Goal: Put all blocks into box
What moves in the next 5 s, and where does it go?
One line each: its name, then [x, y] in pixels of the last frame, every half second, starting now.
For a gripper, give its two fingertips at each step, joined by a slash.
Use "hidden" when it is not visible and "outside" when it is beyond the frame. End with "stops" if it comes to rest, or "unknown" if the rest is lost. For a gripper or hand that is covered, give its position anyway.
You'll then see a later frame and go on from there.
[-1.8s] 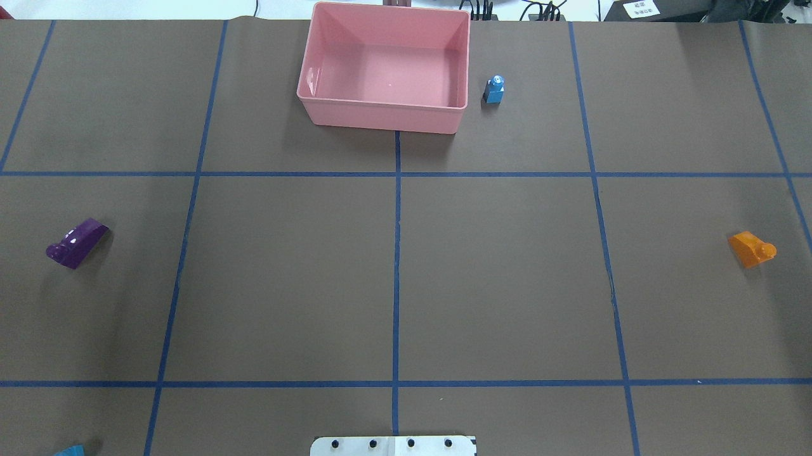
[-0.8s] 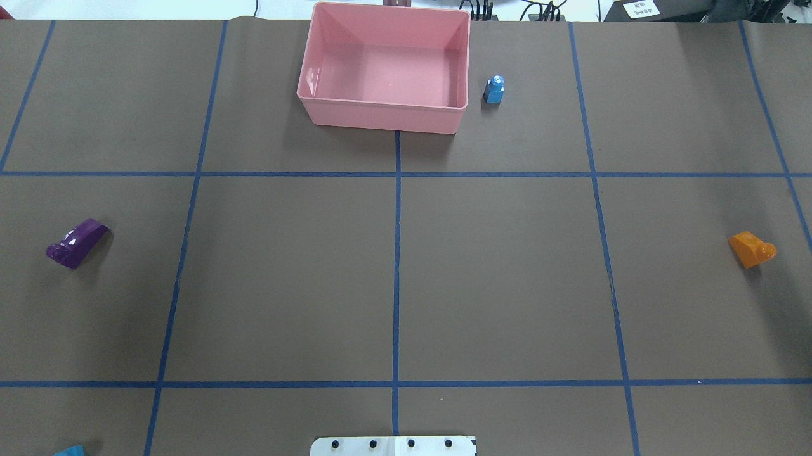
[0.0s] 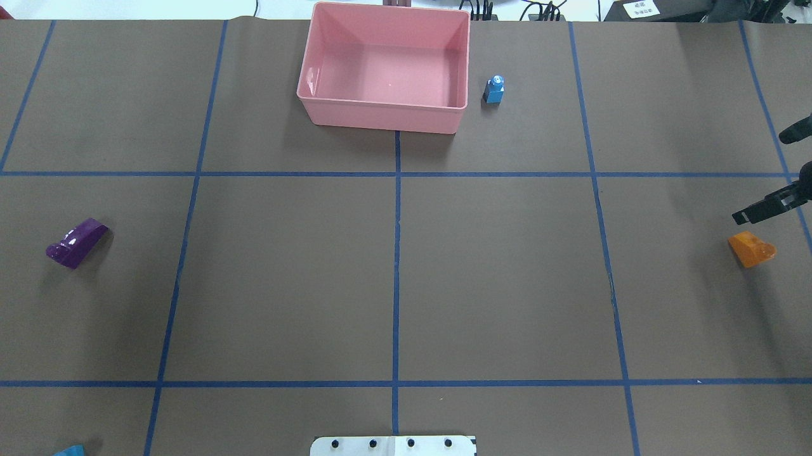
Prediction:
orange block: [751, 250] [751, 250] [749, 250] [757, 240] [768, 189] [752, 132] [662, 86] [542, 60] [496, 55] [457, 53] [423, 56]
robot's left gripper: outside outside outside outside outside outside [3, 208]/[45, 221] [31, 219]/[71, 234] [48, 234]/[85, 249] [58, 245]/[90, 258] [69, 250]/[84, 257]
robot's right gripper: [736, 218]/[769, 201] [734, 248]/[769, 230] [740, 261]/[765, 249] [746, 253]/[759, 247] [768, 200]/[781, 196] [728, 125]/[743, 125] [621, 84]/[639, 89] [523, 58]/[542, 63] [473, 49]/[491, 54] [439, 47]/[457, 50] [410, 54]/[428, 56]

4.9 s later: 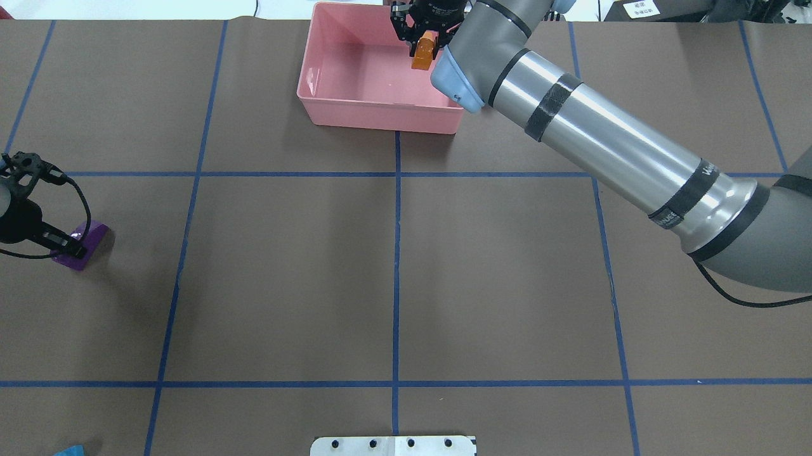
orange block: [425, 51] [414, 81] [401, 95] [388, 99] stops
purple block: [80, 246] [82, 244] [90, 189] [101, 103] [202, 39] [272, 38] [297, 35] [304, 34] [310, 32] [325, 24] [353, 18]
robot's left gripper: [67, 249]/[86, 257] [70, 249]/[83, 255] [64, 220]/[77, 224] [94, 117]/[110, 113] [195, 47]/[213, 37] [271, 44]/[289, 33] [287, 40]/[306, 29] [293, 38]/[312, 26] [299, 36]/[317, 25] [306, 32]/[324, 21] [335, 16]/[353, 4]
robot's right gripper: [413, 53]/[431, 55] [409, 49]/[428, 51] [414, 10]/[457, 18] [485, 15]/[535, 17] [491, 66]/[536, 58] [493, 79]/[534, 70] [493, 85]/[533, 76] [488, 86]/[527, 78] [487, 86]/[521, 79] [491, 90]/[509, 87] [498, 70]/[512, 68]

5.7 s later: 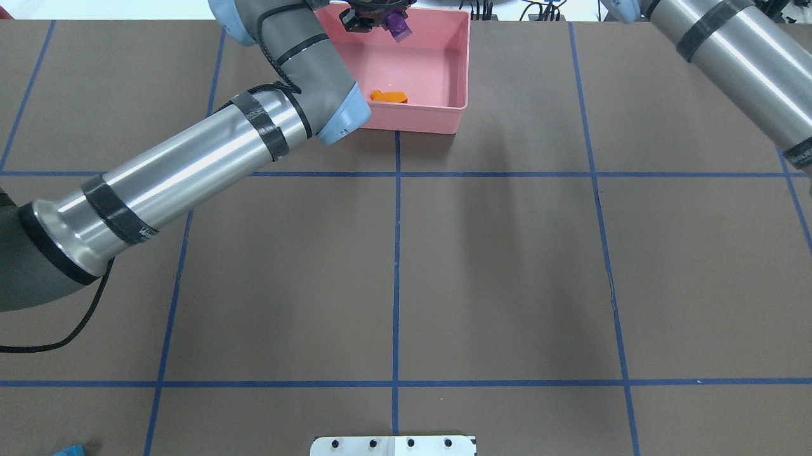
purple block: [396, 23] [391, 47] [390, 56] stops
small blue block: hidden hidden [449, 5] [426, 24] [404, 51] [398, 63] [396, 69] stops
robot's left gripper: [383, 25]/[400, 15] [375, 27]/[398, 13] [292, 28]/[336, 5] [108, 47]/[152, 32] [3, 166]/[50, 161] outside/[31, 296] [9, 351]/[55, 376] [26, 401]/[63, 438] [20, 428]/outside [16, 438]/outside outside
robot's right gripper: outside outside outside [408, 22]/[425, 22] [393, 44]/[412, 42] [377, 36]/[424, 34] [406, 13]/[456, 15] [471, 16]/[522, 18] [525, 37]/[581, 34] [591, 71]/[650, 66] [624, 94]/[683, 88]

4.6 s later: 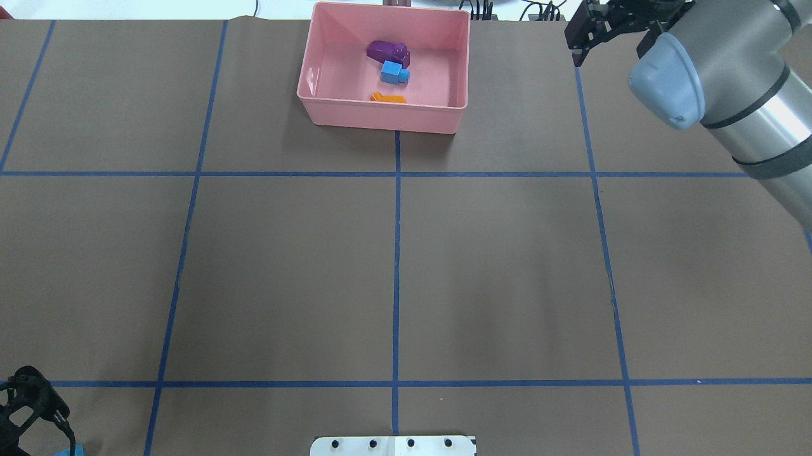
long blue block: [66, 455] [66, 455] [66, 455] [66, 455] [67, 454] [74, 453] [82, 441] [131, 326] [173, 232] [243, 86] [296, 37]
robot's left gripper: [17, 442]/outside outside outside outside outside outside [74, 417]/[88, 425] [121, 315]/[137, 319] [167, 189]/[185, 189] [228, 73]/[247, 68] [282, 19]/[301, 12]
robot's right gripper: [602, 80]/[661, 75] [631, 94]/[690, 88] [641, 88]/[701, 83] [640, 86]/[700, 81] [644, 85]/[703, 80] [672, 81]/[732, 74] [769, 138]/outside outside outside outside outside

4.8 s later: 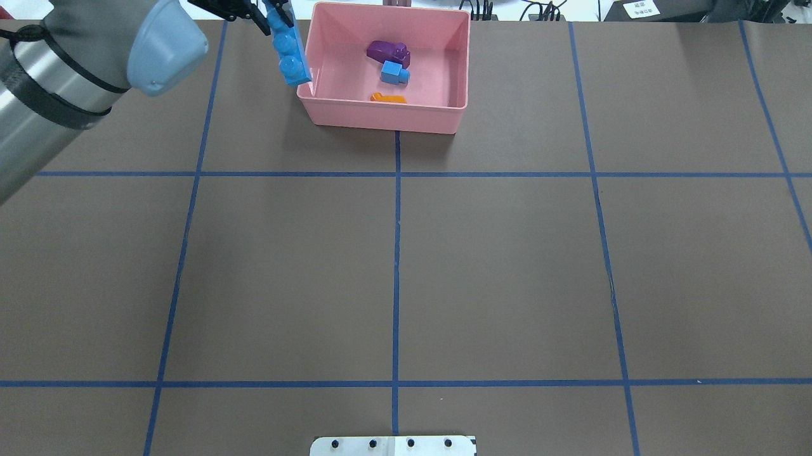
long blue block: [287, 43] [306, 30] [321, 20] [320, 18] [319, 15] [314, 7] [313, 4] [313, 4] [345, 7] [380, 10] [382, 36]
robot's left gripper: [267, 33]/[286, 26] [296, 7]/outside [300, 4]/outside [300, 3]/outside outside outside outside outside outside outside [372, 14]/[388, 4]

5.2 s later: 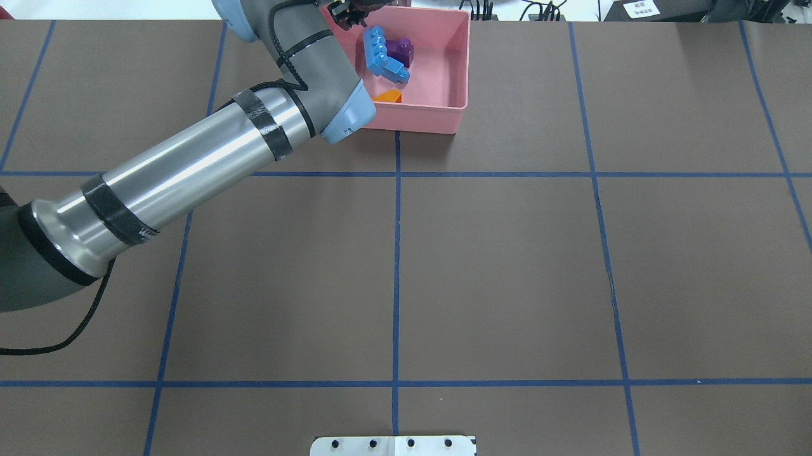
long blue block: [376, 51] [351, 61] stops
green block: hidden hidden hidden hidden [748, 132] [609, 47] [487, 11] [441, 9] [420, 42] [416, 96] [416, 96]
robot's left gripper: [363, 22]/[397, 1] [359, 31]/[403, 4] [314, 55]/[363, 36] [257, 83]/[311, 67] [186, 124]/[243, 112] [109, 165]/[170, 167] [74, 175]/[135, 183] [20, 167]/[81, 183] outside/[57, 158] outside/[10, 142] outside
robot's right gripper: outside outside outside outside [762, 104]/[779, 106] [572, 40]/[591, 42] outside/[493, 1] [425, 4]/[443, 6] [399, 1]/[435, 3] [457, 3]/outside [622, 80]/[671, 67]

